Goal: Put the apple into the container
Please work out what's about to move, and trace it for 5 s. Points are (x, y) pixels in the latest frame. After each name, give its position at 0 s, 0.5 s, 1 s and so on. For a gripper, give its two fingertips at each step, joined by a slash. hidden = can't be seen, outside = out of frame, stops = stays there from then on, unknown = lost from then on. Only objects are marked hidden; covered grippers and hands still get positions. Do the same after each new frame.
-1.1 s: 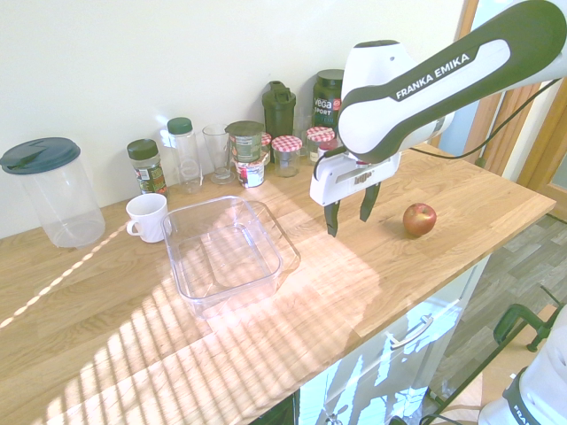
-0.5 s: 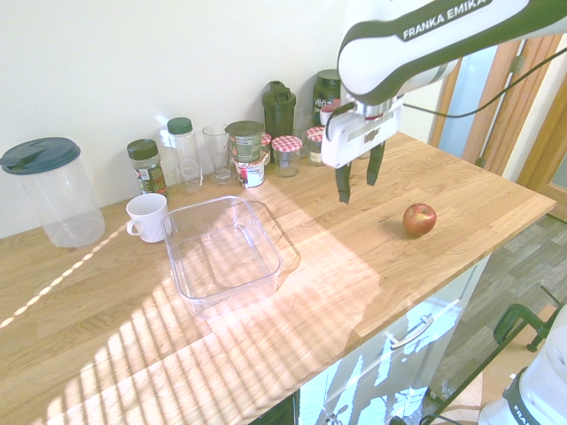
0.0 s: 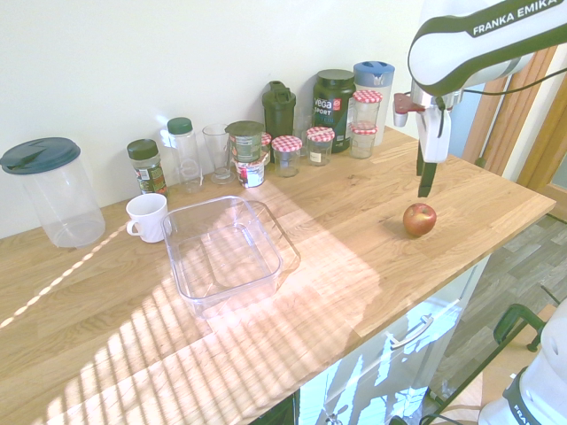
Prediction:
red apple: (419, 220) (419, 220) (418, 218) (416, 218) (416, 219) (403, 204) (332, 158) (235, 215) (214, 228) (212, 230) (210, 231)
robot gripper: (423, 197)/(420, 175) (431, 216)/(425, 192) (429, 225)/(423, 201) (423, 233)/(418, 208) (419, 235)/(414, 211) (404, 219)/(402, 196) (326, 174)/(338, 151) (219, 233)/(249, 209) (196, 245)/(230, 223) (195, 246)/(228, 227) (199, 242)/(232, 225)

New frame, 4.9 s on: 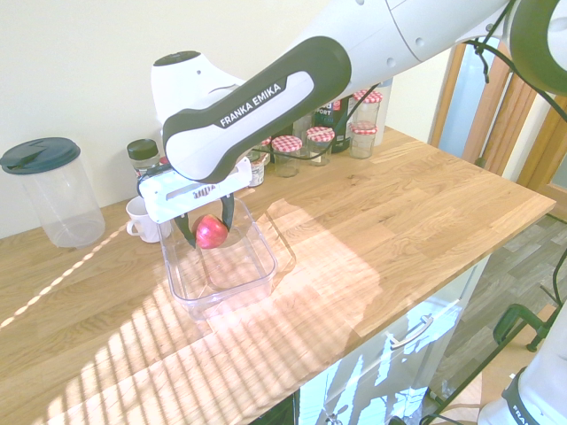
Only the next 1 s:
robot gripper: (194, 247)/(227, 230) (232, 209)/(266, 193) (270, 172)/(305, 157)

